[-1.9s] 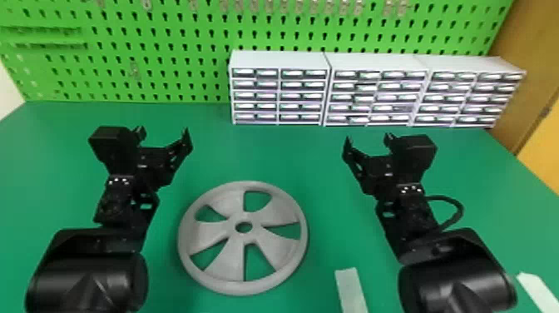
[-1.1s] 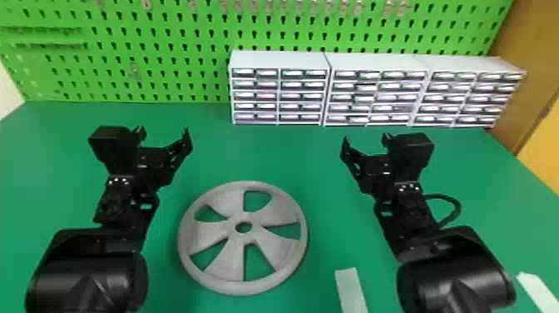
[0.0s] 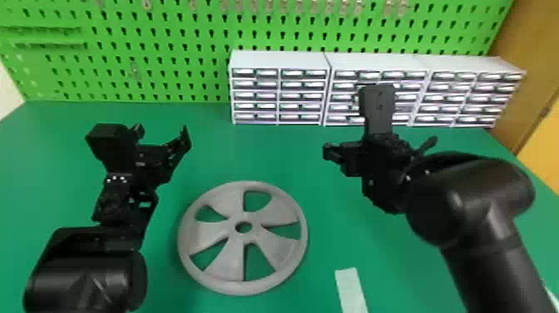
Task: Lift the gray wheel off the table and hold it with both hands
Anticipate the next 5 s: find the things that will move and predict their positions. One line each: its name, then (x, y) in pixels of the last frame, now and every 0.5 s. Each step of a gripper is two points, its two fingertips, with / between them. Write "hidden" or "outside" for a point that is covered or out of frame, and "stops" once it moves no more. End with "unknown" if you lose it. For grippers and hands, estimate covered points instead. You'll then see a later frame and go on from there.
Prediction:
robot's left gripper: (147, 123)/(186, 125) (143, 122)/(182, 123) (138, 120)/(178, 122) (136, 119)/(177, 121) (137, 118)/(178, 120) (140, 115)/(180, 117) (137, 114)/(177, 116) stops
robot's right gripper: (330, 144)/(364, 141) (316, 162)/(348, 160) (296, 180)/(328, 178) (287, 196)/(319, 193) (287, 207)/(318, 204) (287, 208)/(318, 206) (285, 217)/(316, 214) (284, 222)/(313, 219) (287, 224)/(316, 220) (294, 225)/(308, 223) (299, 225)/(304, 225)

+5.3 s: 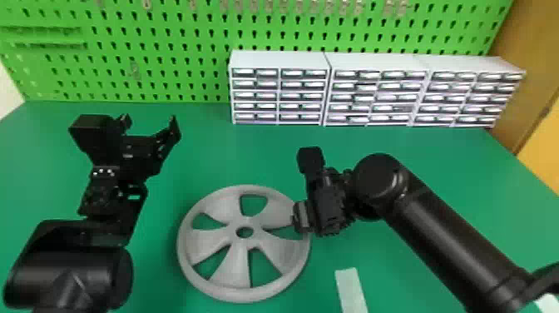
gray five-spoke wheel: (244, 240) (242, 229) (235, 195) (240, 169) (246, 143) (252, 117) (253, 115) (257, 110) (261, 103) (263, 97) (257, 99)
robot's left gripper: (135, 113)/(175, 115) (135, 114)/(175, 115) (134, 114)/(175, 115) (132, 112)/(173, 114) (132, 113)/(173, 114) (136, 113)/(177, 115) (139, 115)/(180, 115) (157, 118)/(196, 117) (167, 131)/(207, 129) (175, 152)/(214, 148) (165, 149)/(203, 144)
robot's right gripper: (300, 225)/(305, 224) (299, 217)/(303, 216) (292, 185)/(296, 184) (292, 164)/(296, 164) (300, 142)/(304, 142) (313, 115)/(318, 116) (317, 115)/(322, 115) (323, 109)/(328, 110) (328, 103)/(333, 104) (331, 97)/(337, 97) (327, 99)/(333, 100)

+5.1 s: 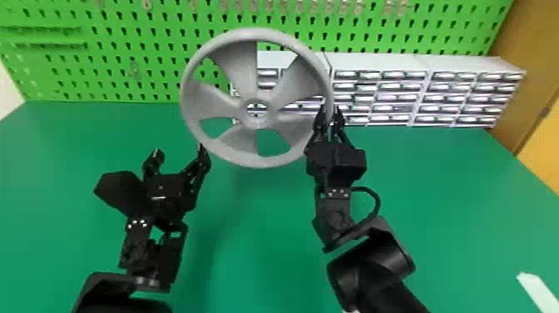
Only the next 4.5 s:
gray five-spoke wheel: (256, 99) (250, 101) (245, 101) (243, 101) stops
robot's left gripper: (166, 147)/(203, 142) (165, 138)/(200, 133) (161, 131)/(195, 126) (166, 128)/(194, 123) (182, 128)/(195, 125) (186, 126)/(194, 124) (185, 123)/(192, 121) (183, 123)/(190, 121) (182, 124)/(189, 122) (178, 125)/(185, 123)
robot's right gripper: (326, 100)/(331, 101) (320, 101)/(326, 101) (316, 101)/(322, 101) (315, 100)/(320, 100) (316, 98)/(322, 98) (314, 99)/(319, 99) (314, 100)/(320, 101) stops

